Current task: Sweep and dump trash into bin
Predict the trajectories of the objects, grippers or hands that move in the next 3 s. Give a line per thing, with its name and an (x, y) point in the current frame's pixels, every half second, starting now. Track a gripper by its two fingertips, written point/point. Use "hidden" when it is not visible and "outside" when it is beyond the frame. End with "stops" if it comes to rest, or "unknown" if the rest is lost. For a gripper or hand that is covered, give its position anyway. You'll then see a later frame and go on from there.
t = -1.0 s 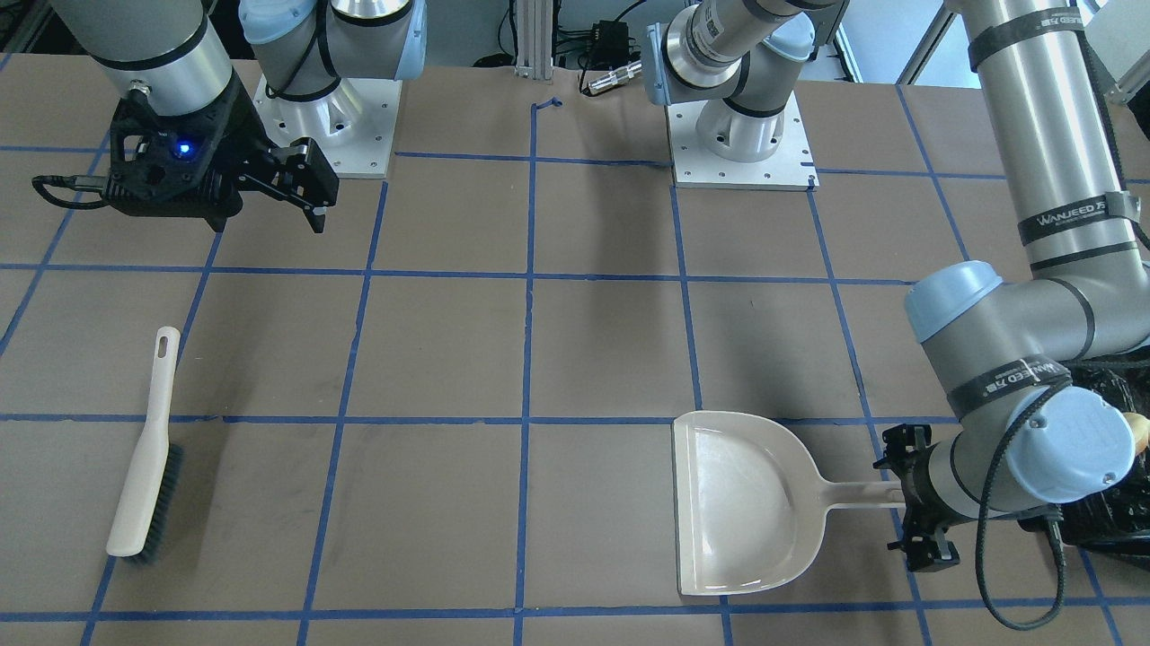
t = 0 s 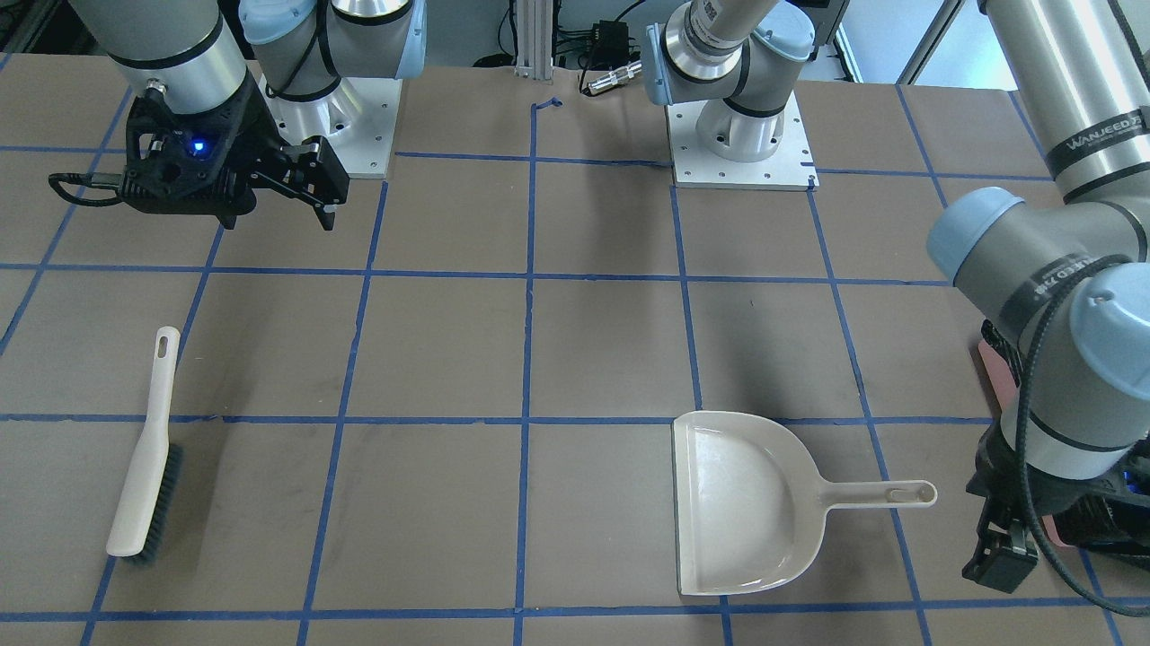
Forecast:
robot's left gripper: (974, 497)/(973, 577) (1012, 478)/(973, 542) (996, 446)/(921, 487) (927, 386)/(835, 404) (885, 325)/(792, 327) (860, 296)/(767, 291) (851, 294)/(760, 289)

